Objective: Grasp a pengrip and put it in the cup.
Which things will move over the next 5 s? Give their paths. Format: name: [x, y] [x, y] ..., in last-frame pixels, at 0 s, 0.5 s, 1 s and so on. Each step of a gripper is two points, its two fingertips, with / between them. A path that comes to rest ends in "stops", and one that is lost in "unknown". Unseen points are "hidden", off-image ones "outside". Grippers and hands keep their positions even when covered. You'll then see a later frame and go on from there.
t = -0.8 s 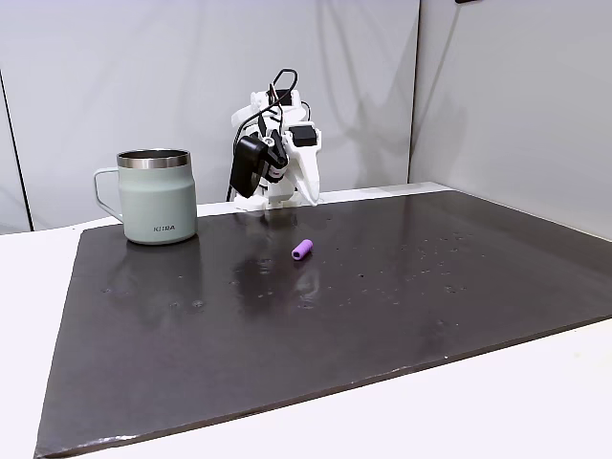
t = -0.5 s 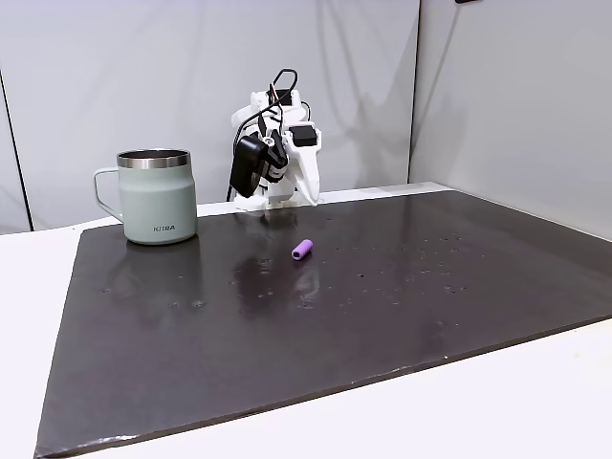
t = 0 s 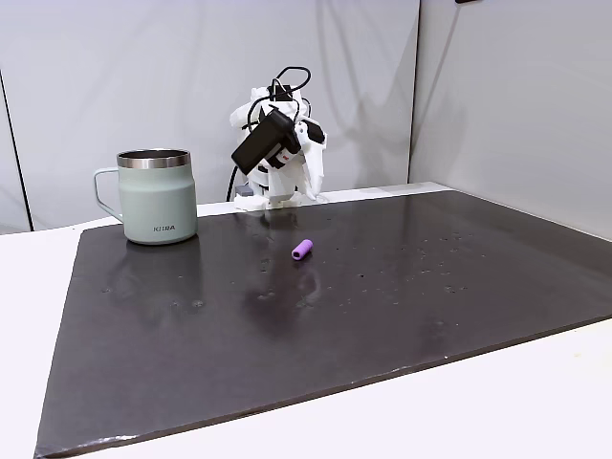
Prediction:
purple pen grip: [302, 250] [302, 250] [302, 250] [302, 250] [302, 250] [302, 250] [302, 250] [301, 250] [292, 249] [304, 199] [262, 159]
white robot gripper: [313, 200]/[316, 198] [295, 202]/[297, 201] [291, 219]/[295, 217] [286, 233]/[291, 229] [282, 234]/[297, 229] [284, 238]/[306, 236] [289, 247]/[312, 247] [290, 251]/[313, 251] [288, 248]/[297, 248] [299, 200]/[310, 199] [257, 159]/[267, 160]

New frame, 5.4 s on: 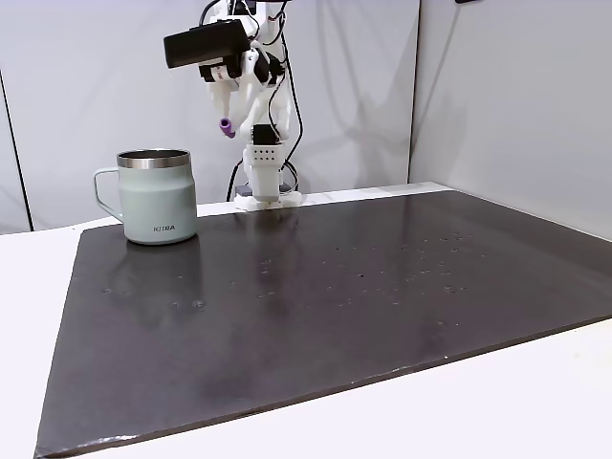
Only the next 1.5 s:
purple pen grip: [228, 127] [171, 116] [164, 121] [156, 127]
white robot gripper: [223, 127]/[233, 129] [168, 117]/[177, 119] [161, 121]/[169, 124] [153, 126]/[162, 129]

